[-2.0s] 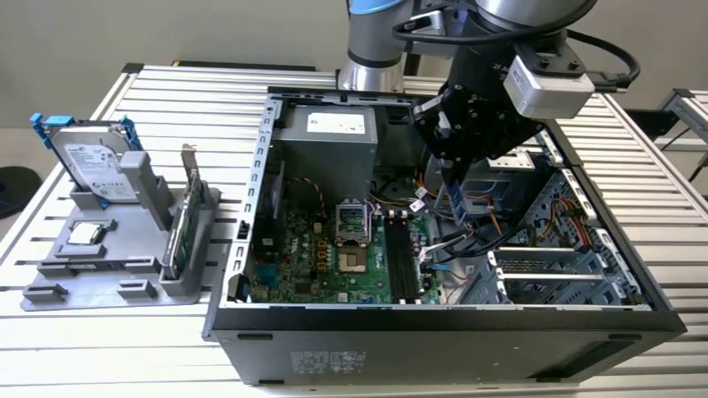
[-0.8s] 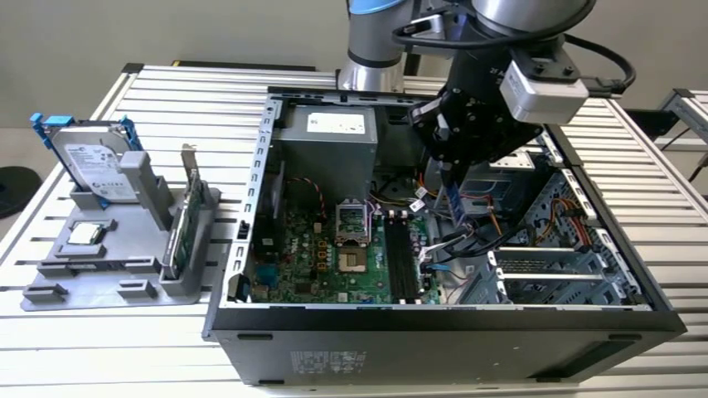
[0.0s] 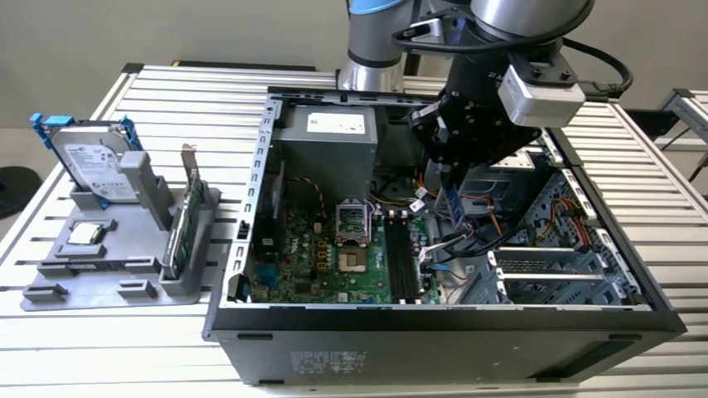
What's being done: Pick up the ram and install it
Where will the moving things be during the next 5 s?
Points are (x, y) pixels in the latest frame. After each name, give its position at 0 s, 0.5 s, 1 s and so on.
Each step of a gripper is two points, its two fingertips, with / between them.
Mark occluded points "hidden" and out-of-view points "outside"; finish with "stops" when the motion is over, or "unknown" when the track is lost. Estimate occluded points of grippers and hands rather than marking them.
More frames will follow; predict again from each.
blue RAM stick: (452, 201) (451, 203) (450, 204) (449, 206) (449, 206) (449, 206) (448, 208) (447, 210) (445, 213) (443, 217) (441, 221)
gripper: (449, 184)/(449, 184) (448, 186)/(448, 186) (447, 188)/(447, 188) (446, 190)/(446, 190) (446, 191)/(446, 191) (446, 192)/(446, 192) (445, 193)/(445, 193) (444, 196)/(444, 196) (443, 199)/(443, 199) (442, 203)/(442, 203) (441, 206)/(441, 206)

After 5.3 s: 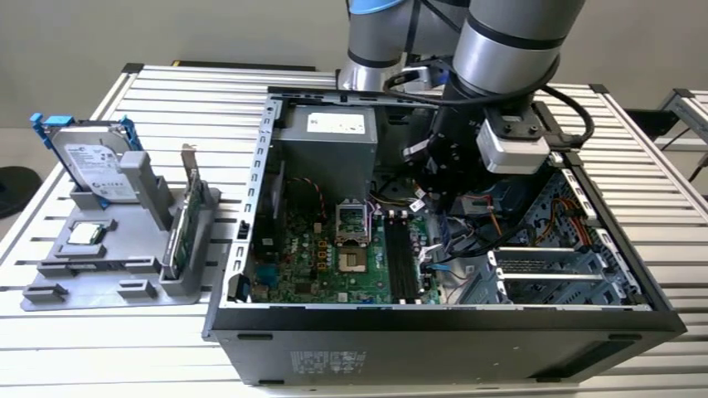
blue RAM stick: (439, 223) (437, 226) (435, 229) (434, 232) (432, 235) (430, 238) (428, 240) (427, 241) stops
gripper: (440, 209)/(440, 209) (438, 212)/(438, 212) (435, 216)/(435, 216) (433, 221)/(433, 221) (432, 225)/(432, 225) (430, 228)/(430, 228) (429, 232)/(429, 232) (427, 235)/(427, 235) stops

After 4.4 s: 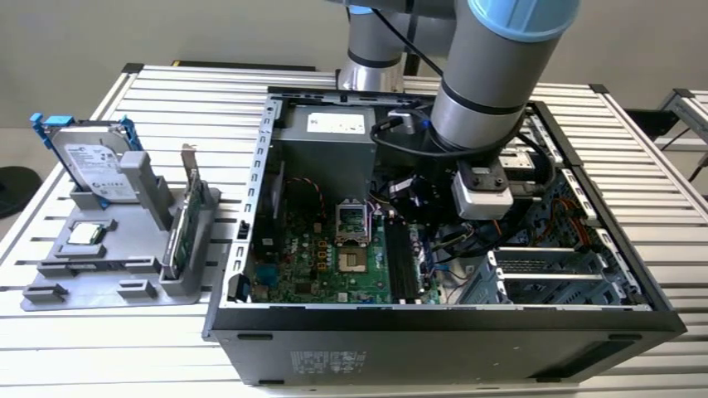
blue RAM stick: (425, 244) (424, 245) (423, 246) (422, 247) (422, 249) (420, 250) (420, 251) (419, 253) stops
gripper: (426, 237)/(426, 237) (426, 237)/(426, 237) (424, 238)/(424, 238) (423, 239)/(423, 239) (422, 241)/(422, 241) (420, 243)/(420, 243) (419, 245)/(419, 245) (418, 247)/(418, 247) stops

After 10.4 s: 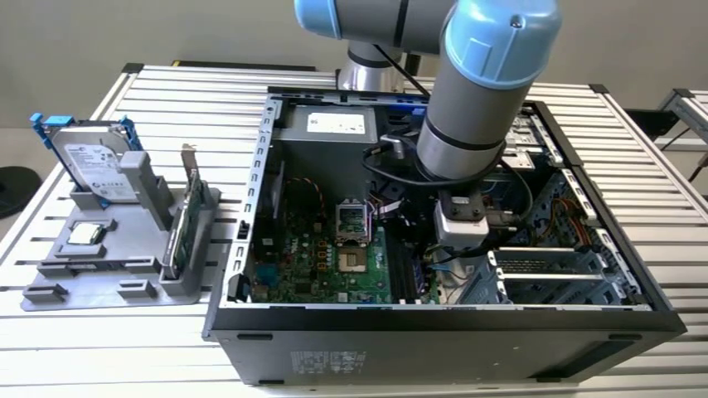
gripper: (416, 254)/(416, 254) (416, 254)/(416, 254) (416, 254)/(416, 254) (415, 254)/(415, 254) (414, 255)/(414, 255) (413, 257)/(413, 257) (413, 257)/(413, 257) (385, 250)/(446, 253) (385, 250)/(446, 253) (386, 244)/(449, 247) (388, 237)/(451, 241)

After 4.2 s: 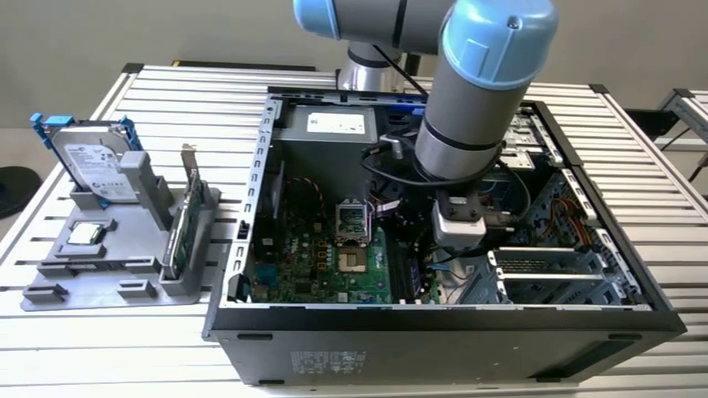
gripper: (385, 248)/(447, 251) (387, 241)/(450, 244) (388, 235)/(452, 238) (418, 239)/(418, 239) stops

